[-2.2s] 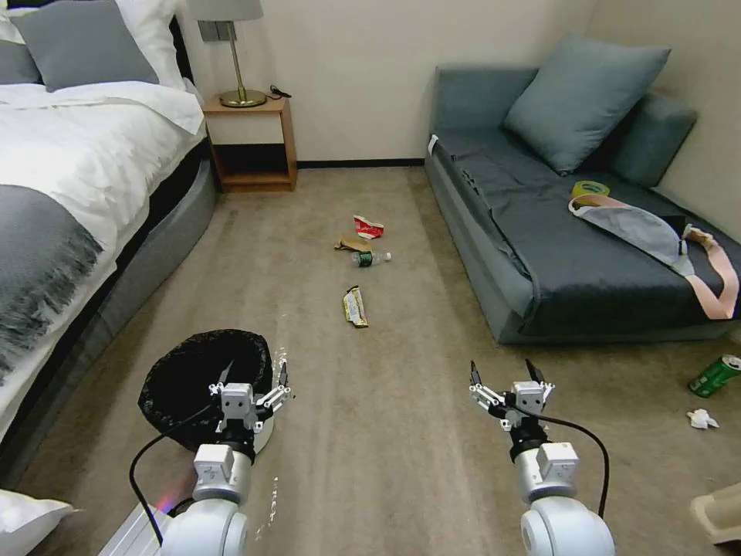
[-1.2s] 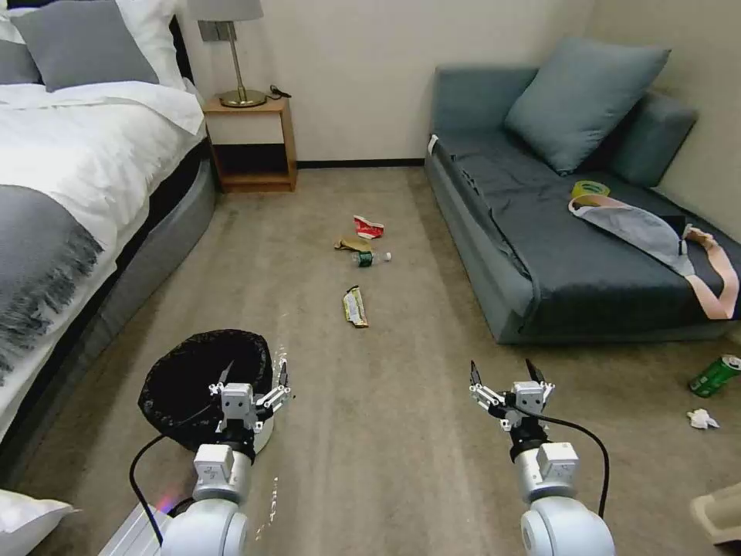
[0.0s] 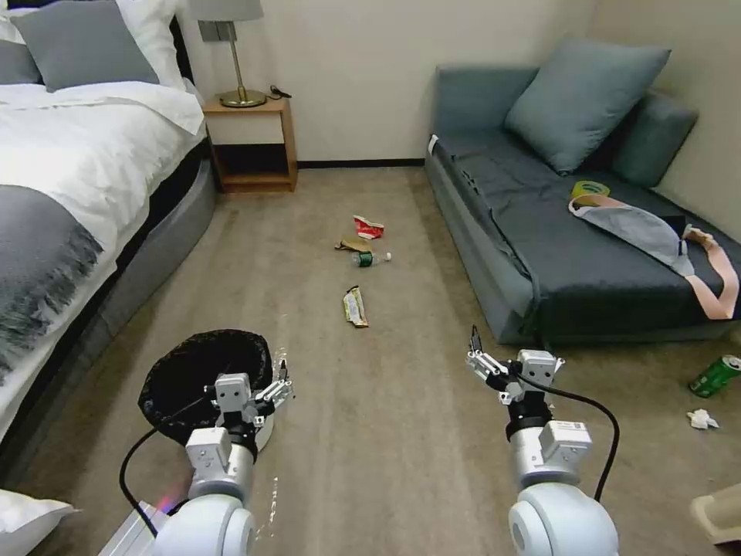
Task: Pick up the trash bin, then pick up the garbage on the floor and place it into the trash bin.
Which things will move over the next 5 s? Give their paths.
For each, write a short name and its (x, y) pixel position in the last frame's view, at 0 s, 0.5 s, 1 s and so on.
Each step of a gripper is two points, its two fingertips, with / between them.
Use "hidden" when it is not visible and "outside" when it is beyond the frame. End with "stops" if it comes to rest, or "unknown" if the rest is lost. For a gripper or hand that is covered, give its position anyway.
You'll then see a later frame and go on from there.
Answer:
trash bin with black liner: (208, 396) (208, 396) (208, 396) (206, 395) (201, 392) (195, 388) (189, 385) (184, 382) (178, 379) stops
robot's left gripper: (230, 371)/(285, 366) (132, 381)/(194, 364) (103, 416)/(159, 387) (118, 420)/(168, 391) (133, 425)/(174, 399) (152, 415)/(169, 403) (160, 413)/(161, 412) (133, 397)/(134, 397) (107, 387)/(108, 387) stops
robot's right gripper: (536, 335)/(476, 331) (561, 331)/(498, 325) (547, 331)/(486, 326) (540, 328)/(480, 325) (537, 328)/(478, 324) (539, 327)/(480, 324) (545, 324)/(484, 321) (542, 302)/(483, 297) (551, 294)/(492, 289) (546, 293)/(487, 290) (542, 295)/(484, 292)

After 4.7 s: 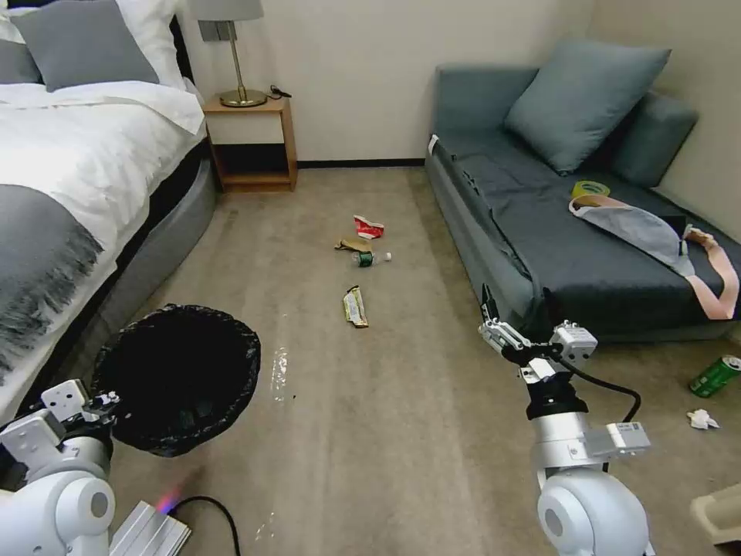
trash bin with black liner: (176, 380) (170, 379) (169, 379) (167, 379) (166, 379) (161, 379) (161, 380) (159, 381) (160, 379) (162, 376) (161, 371)
yellow and white snack wrapper: (354, 306) (357, 312) (356, 322) (355, 334) (354, 351) (353, 373) (354, 395) (352, 422) (352, 438) (352, 452) (352, 458)
plastic bottle with green label: (370, 258) (373, 263) (374, 269) (373, 279) (372, 291) (373, 306) (374, 321) (373, 339) (373, 350) (374, 359) (374, 363)
robot's left gripper: (108, 389)/(109, 389) (102, 390)/(103, 390) (99, 390)/(100, 389) (97, 390)/(98, 389) (95, 390)/(96, 390) (90, 391)/(92, 390) (90, 392)/(92, 391) (88, 392)/(89, 392) (88, 392)/(89, 391) (89, 391)/(90, 391) (93, 382)/(94, 382)
robot's right gripper: (544, 293)/(486, 290) (541, 295)/(483, 293) (541, 293)/(482, 291) (538, 292)/(478, 292) (531, 292)/(472, 292) (528, 293)/(469, 294) (528, 293)/(469, 294) (525, 291)/(467, 292) (514, 293)/(458, 294) (496, 290)/(443, 291) (429, 305)/(383, 305)

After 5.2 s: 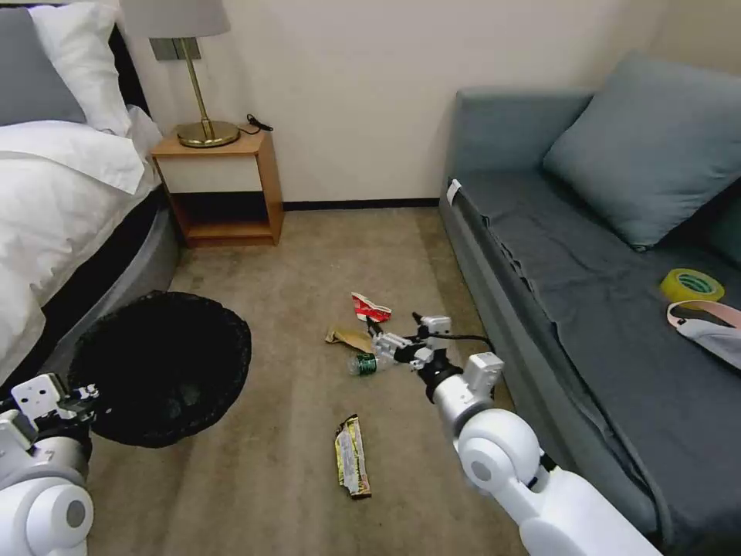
trash bin with black liner: (160, 368) (159, 369) (161, 366) (156, 366) (157, 365) (158, 366) (159, 366) (159, 367) (162, 368) (167, 370) (174, 373)
yellow and white snack wrapper: (352, 458) (352, 458) (352, 458) (352, 458) (352, 458) (352, 458) (353, 456) (354, 454) (359, 442) (365, 428) (368, 404)
robot's left gripper: (88, 380)/(89, 380) (87, 379)/(88, 378) (87, 377)/(88, 376) (79, 378)/(80, 377) (82, 375)/(84, 374) (84, 377)/(85, 376) (82, 378)/(83, 378) (84, 378)/(85, 377) (90, 380)/(92, 379) (91, 379)/(92, 379) (109, 384)/(111, 383)
robot's right gripper: (414, 316)/(369, 319) (396, 355)/(354, 363) (372, 389)/(332, 401) (354, 422)/(316, 439) (353, 440)/(318, 462) (360, 441)/(326, 463) (368, 442)/(337, 462) (366, 446)/(342, 461) (359, 450)/(350, 456) (353, 449)/(353, 449) (377, 405)/(377, 405)

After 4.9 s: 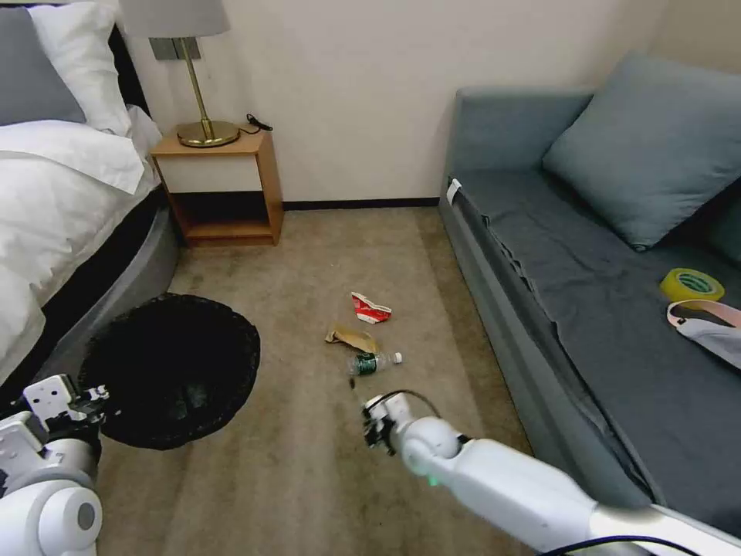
trash bin with black liner: (170, 371) (188, 384) (196, 391) (200, 392) (205, 390) (206, 390) (204, 389) (197, 385) (192, 381) stops
yellow and white snack wrapper: (369, 416) (364, 358) (301, 336) (237, 347) (212, 363) (221, 397) (226, 412) (219, 407) (215, 401) stops
robot's left gripper: (99, 381)/(101, 381) (124, 392)/(125, 392) (126, 398)/(128, 397) (130, 397)/(132, 396) (138, 394)/(139, 394) (138, 395)/(139, 395) (134, 394)/(136, 394) (126, 390)/(127, 389) (121, 387)/(122, 386) stops
robot's right gripper: (368, 422)/(368, 422) (368, 358)/(368, 358) (291, 343)/(291, 343) (219, 368)/(219, 368) (208, 378)/(208, 378) (217, 375)/(199, 387) (265, 291)/(217, 316) (450, 245)/(393, 257) (534, 286)/(469, 284) (506, 313)/(443, 313) (500, 311)/(438, 312)

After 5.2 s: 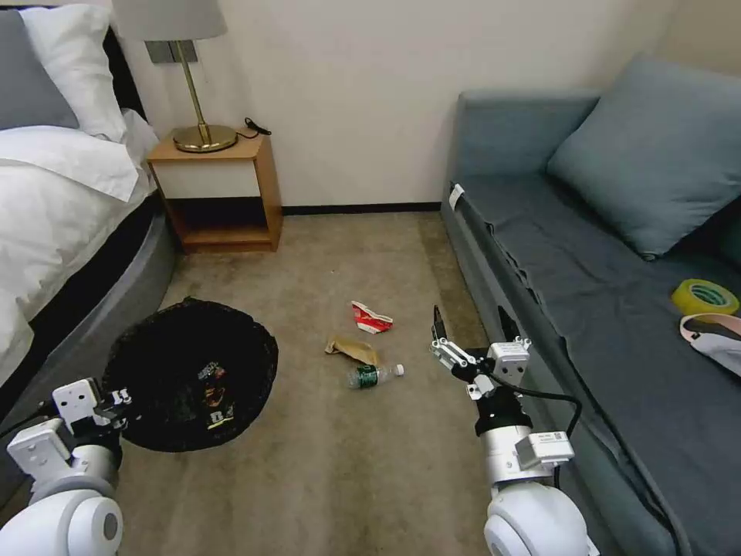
plastic bottle with green label: (375, 375) (374, 385) (375, 399) (375, 415) (376, 432) (377, 437) (377, 438) stops
robot's right gripper: (499, 311)/(438, 312) (487, 317)/(427, 320) (479, 320)/(420, 323) (476, 320)/(417, 323) (471, 320)/(413, 325) (433, 322)/(381, 333) (371, 311)/(335, 340) (358, 399)/(349, 439) (377, 416)/(372, 454) (374, 425)/(369, 463) (371, 429)/(367, 460)

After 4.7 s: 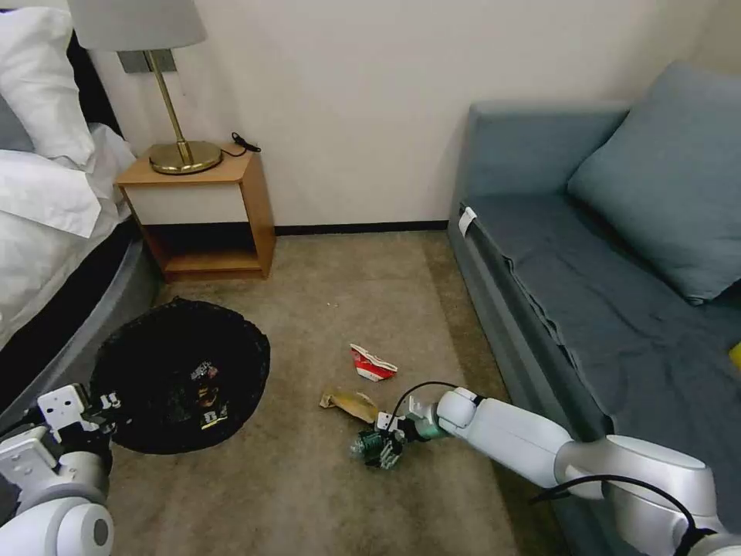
trash bin with black liner: (179, 376) (181, 375) (184, 375) (190, 378) (198, 383) (206, 386) (210, 383) (210, 381) (208, 381) stops
yellow and white snack wrapper: (208, 395) (210, 395) (212, 395) (217, 397) (223, 403) (228, 405) (229, 404) (229, 402) (226, 404) (222, 407) (217, 408)
plastic bottle with green label: (380, 441) (379, 445) (381, 435) (381, 399) (348, 334) (265, 312) (217, 347) (217, 380) (219, 393) (217, 397) (214, 399)
robot's left gripper: (109, 385)/(110, 385) (109, 385)/(111, 384) (111, 384)/(112, 383) (124, 384)/(125, 384) (129, 390)/(131, 389) (136, 390)/(137, 390) (141, 385)/(143, 385) (141, 385)/(142, 384) (141, 385)/(142, 385) (140, 384)/(142, 384) (135, 385)/(136, 384)
robot's right gripper: (374, 426)/(368, 463) (370, 434)/(366, 458) (368, 440)/(367, 448) (378, 394)/(376, 401) (345, 321)/(341, 328) (256, 305)/(250, 313) (202, 352)/(195, 361) (221, 355)/(205, 378) (231, 335)/(198, 380) (256, 278)/(218, 320) (345, 273)/(315, 307)

